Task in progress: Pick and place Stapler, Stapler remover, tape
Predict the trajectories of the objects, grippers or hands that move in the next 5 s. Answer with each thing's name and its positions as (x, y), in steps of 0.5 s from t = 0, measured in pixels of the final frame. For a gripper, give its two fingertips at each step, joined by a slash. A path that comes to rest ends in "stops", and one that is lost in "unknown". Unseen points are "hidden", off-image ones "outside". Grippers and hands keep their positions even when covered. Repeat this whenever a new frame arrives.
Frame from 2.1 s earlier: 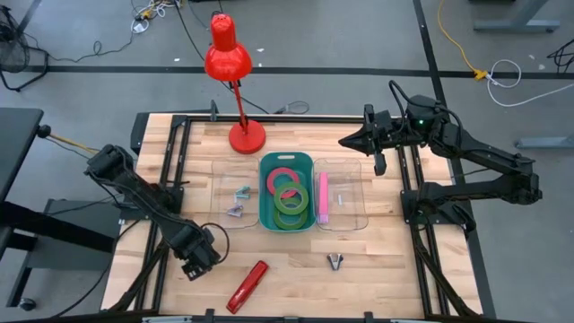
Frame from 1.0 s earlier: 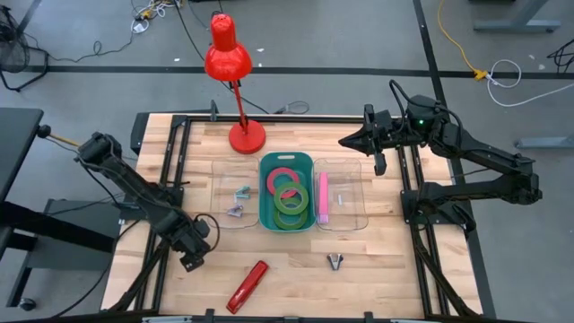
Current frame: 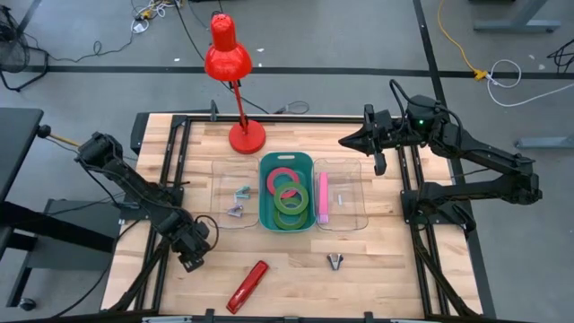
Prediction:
pale blue staple remover: hidden hidden hidden hidden hidden hidden hidden (202, 262) (215, 250) (229, 239) (233, 228)
robot's left gripper: (184, 254)/(188, 260) (186, 253)/(189, 260) (186, 254)/(189, 259) (187, 253)/(190, 258) (185, 256)/(188, 261) (187, 259)/(187, 259) (189, 261)/(189, 261) (194, 266)/(194, 266) (206, 256)/(206, 256) (223, 237)/(223, 237) (231, 217)/(231, 217)

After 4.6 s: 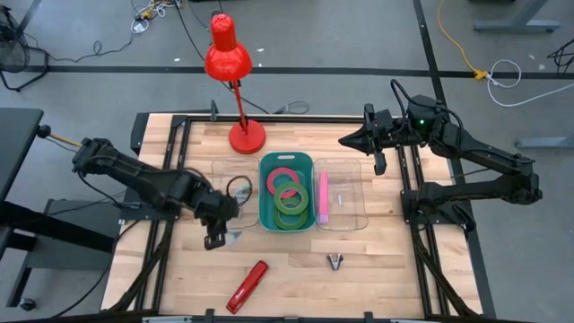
pale blue staple remover: (231, 237) (233, 225) (234, 214) (236, 203) (239, 196) (235, 195) (231, 195) (228, 195) (228, 195) (228, 195) hidden
robot's left gripper: (227, 232)/(227, 232) (231, 214)/(231, 214) (229, 204)/(229, 204) (229, 194)/(229, 194) (235, 187)/(235, 187) (235, 183)/(235, 188) (237, 178)/(238, 189) (243, 174)/(245, 189) (243, 194)/(243, 210) (244, 196)/(242, 216) (233, 224)/(232, 244)

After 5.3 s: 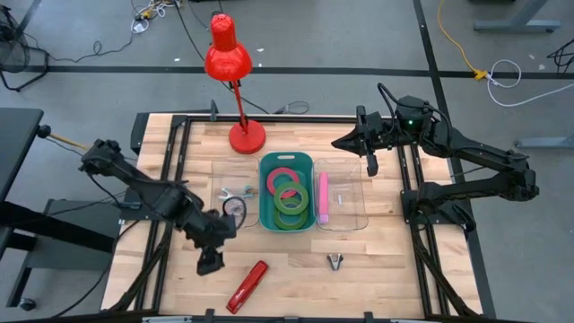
red stapler: (248, 287) (248, 287) (248, 287) (248, 287) (248, 287) (248, 288) (249, 288) (259, 291) (272, 274) (283, 242) (294, 211)
robot's left gripper: (223, 246)/(223, 266) (219, 261)/(230, 278) (230, 279)/(249, 292) (232, 277)/(250, 290) (240, 280)/(255, 295) (243, 283)/(252, 293) (244, 286)/(251, 292) (253, 292)/(259, 299) (264, 268)/(269, 277) (278, 224)/(282, 232) (286, 200)/(289, 208)
robot's right gripper: (332, 145)/(332, 145) (332, 145)/(332, 144) (332, 146)/(332, 146) (333, 149)/(333, 149) (332, 148)/(332, 148) (333, 148)/(332, 148) (333, 148)/(332, 148) (332, 148)/(332, 148) (337, 146)/(337, 146) (353, 141)/(352, 139) (357, 171)/(353, 160)

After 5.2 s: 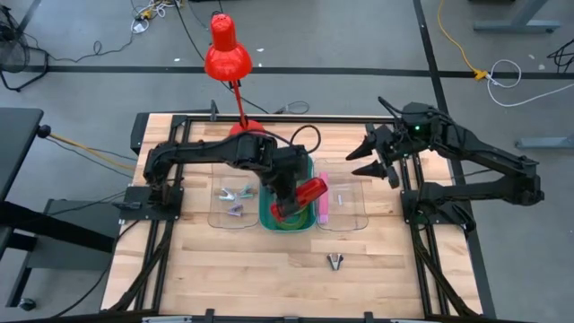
red stapler: (299, 198) (301, 198) (302, 197) (304, 198) (305, 201) (306, 203) (314, 199) (334, 190) (345, 191) (347, 201) (350, 210)
robot's left gripper: (291, 196)/(294, 204) (293, 193)/(296, 201) (295, 192)/(297, 201) (296, 191)/(299, 199) (297, 191)/(299, 199) (299, 190)/(302, 200) (301, 188)/(305, 203) (303, 185)/(308, 199) (309, 182)/(313, 196) stops
robot's right gripper: (352, 173)/(347, 160) (333, 184)/(327, 169) (321, 191)/(315, 176) (319, 197)/(312, 181) (318, 195)/(314, 185) (320, 196)/(316, 187) (326, 196)/(322, 187) (344, 186)/(340, 176) (363, 194)/(357, 184) (365, 202)/(356, 194) (361, 209)/(353, 200)

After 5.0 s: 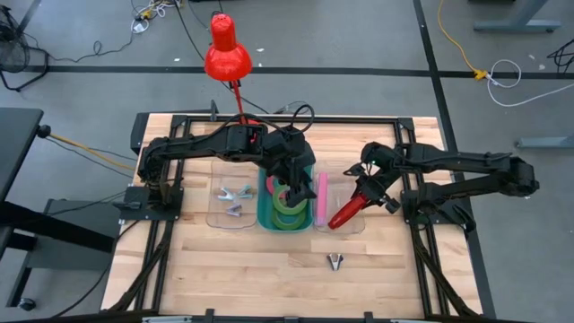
red stapler: (350, 210) (346, 209) (345, 205) (345, 205) (345, 205) (344, 205) (340, 201) (334, 197) stops
robot's left gripper: (311, 182)/(315, 196) (311, 182)/(315, 196) (311, 182)/(315, 196) (311, 182)/(315, 196) (311, 182)/(315, 196) (311, 181)/(315, 196) (311, 181)/(315, 195) (312, 181)/(315, 196) (310, 180)/(313, 196) (296, 183)/(299, 201) (291, 198)/(293, 214)
robot's right gripper: (361, 209)/(353, 200) (356, 205)/(349, 192) (355, 202)/(348, 188) (366, 201)/(362, 191) (370, 198)/(370, 198) (369, 198)/(369, 198) (354, 184)/(354, 184) (351, 181)/(351, 181) (353, 191)/(353, 191) (351, 207)/(351, 207) (355, 221)/(355, 221)

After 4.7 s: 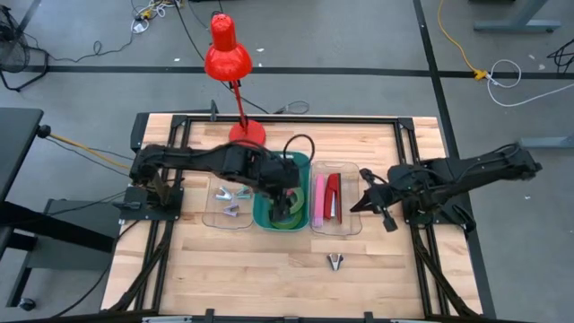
robot's left gripper: (289, 186)/(292, 203) (288, 199)/(291, 213) (272, 206)/(273, 214) (274, 215)/(274, 220) (274, 215)/(274, 219) (275, 208)/(276, 212) stops
robot's right gripper: (351, 211)/(351, 211) (358, 226)/(358, 226) (354, 233)/(354, 233) (349, 242)/(348, 242) (355, 256)/(348, 250) (355, 269)/(346, 265) (346, 263)/(340, 261) (348, 260)/(342, 258) (347, 262)/(341, 261) stops

